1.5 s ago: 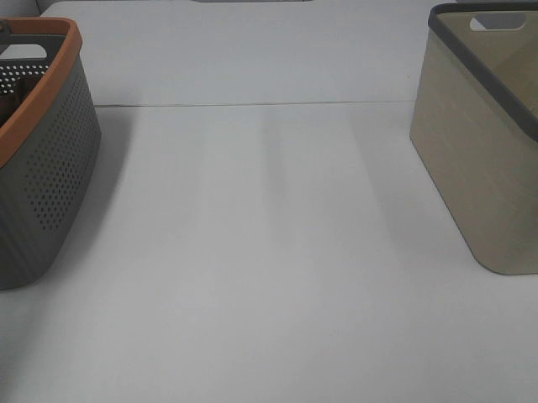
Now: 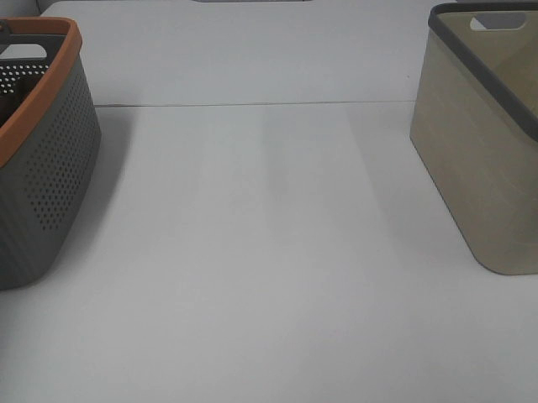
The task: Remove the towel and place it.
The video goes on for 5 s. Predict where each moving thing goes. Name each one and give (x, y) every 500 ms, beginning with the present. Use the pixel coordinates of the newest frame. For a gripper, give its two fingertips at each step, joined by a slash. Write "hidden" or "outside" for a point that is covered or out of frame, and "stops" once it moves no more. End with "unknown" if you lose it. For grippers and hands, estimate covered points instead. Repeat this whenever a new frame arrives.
brown towel: hidden hidden hidden hidden hidden (7, 71) (14, 56) (75, 33) (163, 48) (251, 70) (243, 67)

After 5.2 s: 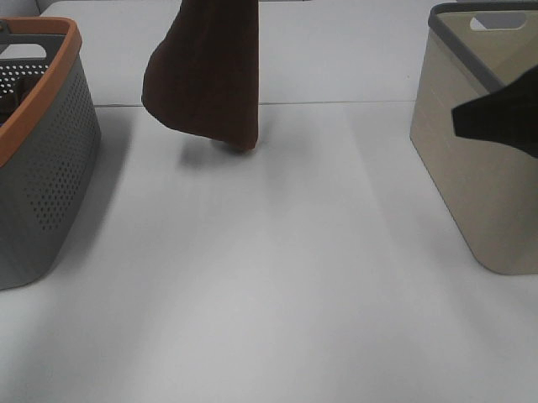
brown towel: (210, 67) (256, 71) (229, 71) (210, 71) (215, 71) (214, 71) (221, 71) stops
right gripper: (456, 134)/(453, 112) (369, 112)/(367, 103) (329, 84)/(327, 77) (299, 84)/(298, 77) (261, 131)/(263, 125) (196, 159)/(199, 153) (184, 185)/(190, 179) (176, 186)/(183, 181) (175, 163)/(182, 158) (182, 148)/(192, 145) (193, 139)/(206, 137)

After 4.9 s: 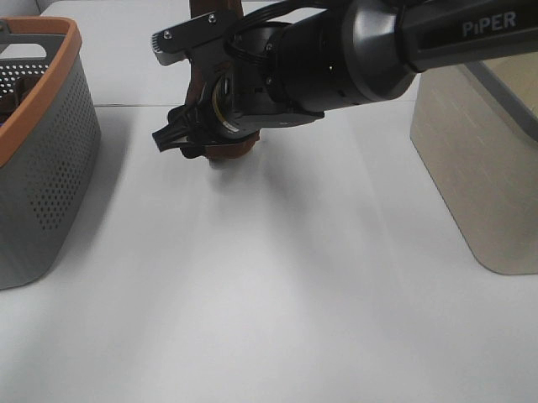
brown towel: (221, 71) (224, 70) (227, 69) (228, 69) (232, 69) (236, 69) (219, 67) (206, 71) (225, 69) (280, 52) (280, 55)
right gripper: (193, 139)/(205, 137) (191, 139)/(215, 138) (189, 139)/(226, 138) (199, 125)/(232, 120) (215, 100)/(244, 93) (233, 79)/(261, 70) (223, 29)/(231, 29) (220, 49)/(227, 49) (290, 44)/(296, 45) outside outside

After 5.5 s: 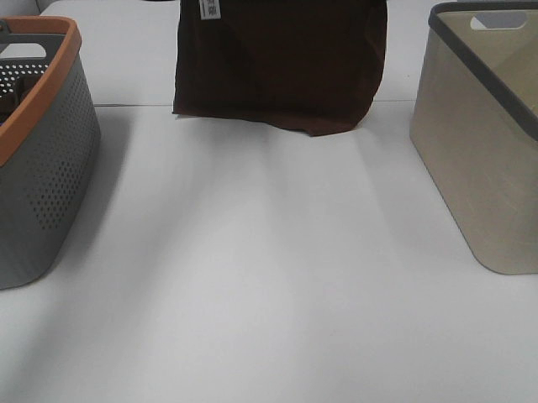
brown towel: (281, 57) (269, 107) (271, 144) (264, 160) (262, 186) (259, 217) (252, 228) stops
left gripper: outside (168, 49)/(174, 50) (171, 106)/(177, 107) (155, 157)/(161, 158) (149, 202)/(156, 202) (130, 233)/(138, 234) (97, 239)/(153, 254) (61, 130)/(140, 146) outside outside outside
right gripper: outside (357, 90)/(363, 92) (364, 144)/(370, 144) (357, 181)/(363, 182) (363, 221)/(372, 220) (376, 260)/(410, 247) (374, 251)/(419, 235) (394, 194)/(446, 181) (478, 171)/(526, 168) outside outside

